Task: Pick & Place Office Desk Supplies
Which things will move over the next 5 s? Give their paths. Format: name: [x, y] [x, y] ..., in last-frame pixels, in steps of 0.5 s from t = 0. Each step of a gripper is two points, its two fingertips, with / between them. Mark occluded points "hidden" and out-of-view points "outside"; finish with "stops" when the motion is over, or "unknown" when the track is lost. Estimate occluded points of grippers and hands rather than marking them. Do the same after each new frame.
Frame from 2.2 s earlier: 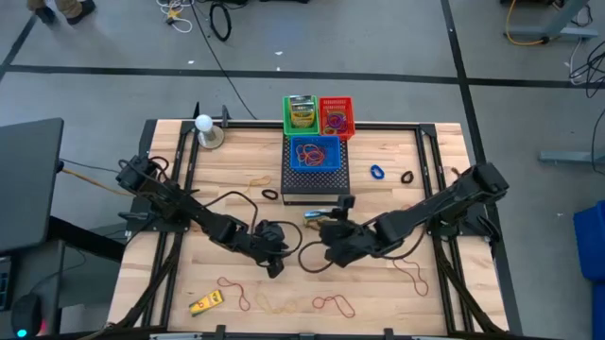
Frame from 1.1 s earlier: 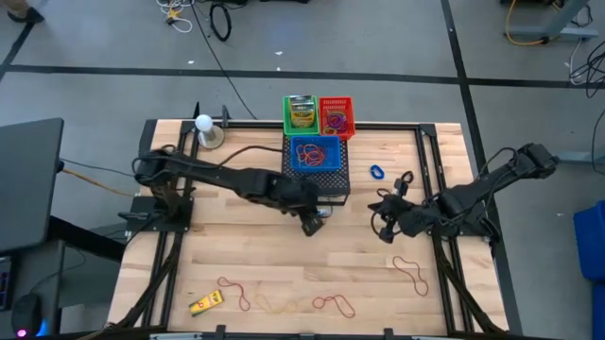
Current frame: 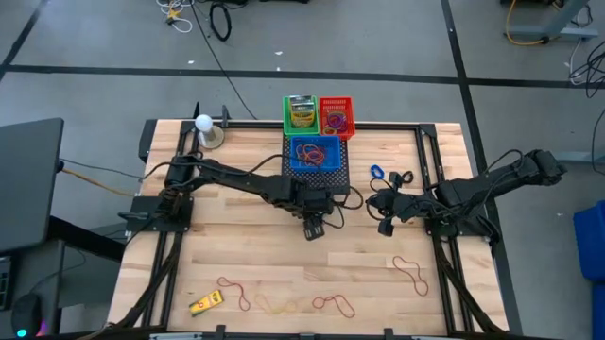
yellow crayon box: hidden [322, 212] [319, 163] [306, 127] [301, 114] [302, 113] stops
robot's left gripper: [315, 208]/[318, 219] [317, 208]/[318, 215] [316, 162]/[316, 169] [292, 103]/[292, 110] [297, 111]/[297, 117] [301, 112]/[301, 118] [299, 112]/[300, 117] [301, 113]/[302, 119] [300, 103]/[302, 115] [292, 97]/[296, 105] [305, 114]/[305, 115]
robot's right gripper: [366, 202]/[366, 201] [365, 198]/[365, 198] [363, 200]/[363, 200] [363, 193]/[363, 192] [364, 184]/[364, 183] stops

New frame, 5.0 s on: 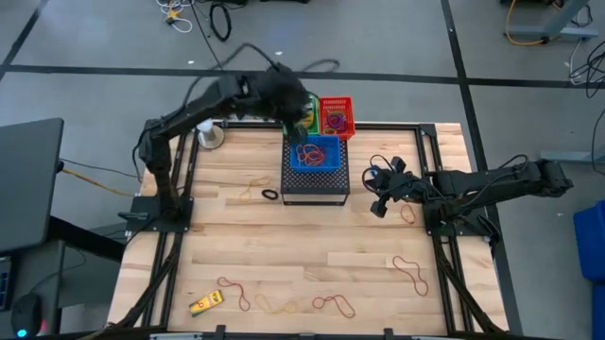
robot's left gripper: [305, 114]/[305, 115] [312, 150]/[312, 150] [302, 175]/[302, 175] [299, 186]/[299, 186] [298, 182]/[298, 183] [298, 174]/[298, 174] stops
robot's right gripper: [365, 182]/[366, 181] [365, 184]/[365, 183] [371, 187]/[371, 187] [374, 212]/[375, 211] [392, 246]/[393, 246] [402, 259]/[403, 255] [401, 260]/[402, 256] [401, 258]/[402, 257] stops

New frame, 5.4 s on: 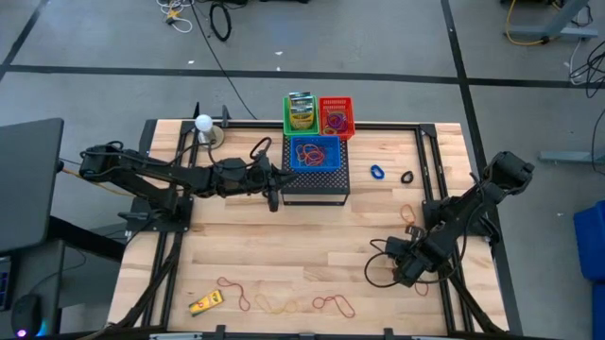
red rubber band: [411, 275] [411, 275] [411, 275] hidden hidden [312, 155] stops
robot's right gripper: [398, 260]/[399, 256] [397, 261]/[397, 259] [387, 266]/[387, 266] [359, 237]/[359, 237] [334, 162]/[334, 162] [319, 133]/[319, 133] [319, 145]/[322, 142] [313, 135]/[319, 128] [336, 140]/[336, 139] [362, 153]/[363, 153] [363, 165]/[363, 165]

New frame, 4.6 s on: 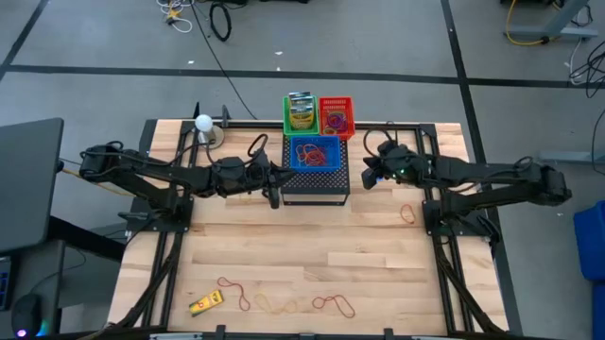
red rubber band: [235, 292] [235, 292] [235, 292] [235, 292] [237, 290] [246, 279] [254, 269] [273, 228] [300, 156] [317, 150] [318, 151]
robot's left gripper: [298, 171]/[298, 172] [300, 184]/[300, 184] [274, 234]/[274, 234] [249, 272]/[249, 277] [239, 283]/[237, 290] [239, 283]/[238, 287] [246, 283]/[246, 283] [281, 218]/[281, 218] [303, 140]/[303, 140] [316, 129]/[316, 130] [319, 125]/[319, 125]
robot's right gripper: [364, 158]/[364, 158] [361, 168]/[361, 167] [357, 175]/[357, 175] stops

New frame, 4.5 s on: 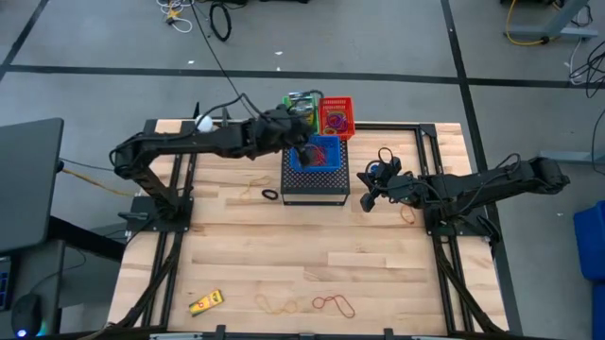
robot's left gripper: [316, 129]/[316, 130] [319, 125]/[319, 125] [317, 141]/[317, 141] [308, 138]/[312, 142] [294, 150]/[295, 150] [276, 173]/[277, 173] stops
robot's right gripper: [357, 175]/[358, 174] [357, 175]/[357, 174] [357, 175]/[357, 174] [357, 175]/[357, 174] [355, 179]/[356, 179] [389, 171]/[390, 171] [400, 170]/[405, 171] [400, 176]/[406, 178] [400, 177]/[401, 177] [392, 147]/[392, 147] [347, 109]/[347, 109]

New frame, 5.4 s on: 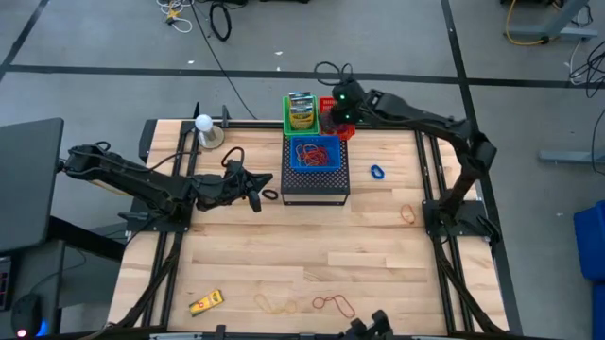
robot's left gripper: [273, 175]/[273, 176] [273, 175]/[273, 176] [274, 178]/[274, 178] [274, 178]/[274, 178] [280, 195]/[281, 196] [283, 236]/[283, 236] [278, 289]/[278, 290] [280, 309]/[281, 316] [280, 309]/[282, 315] [278, 300]/[278, 300] [289, 263]/[290, 263]
robot's right gripper: [332, 113]/[334, 113] [331, 109]/[340, 106] [344, 149]/[344, 148] [358, 230]/[358, 230] [353, 287]/[353, 283] [365, 259]/[365, 258] [373, 232]/[373, 232] stops

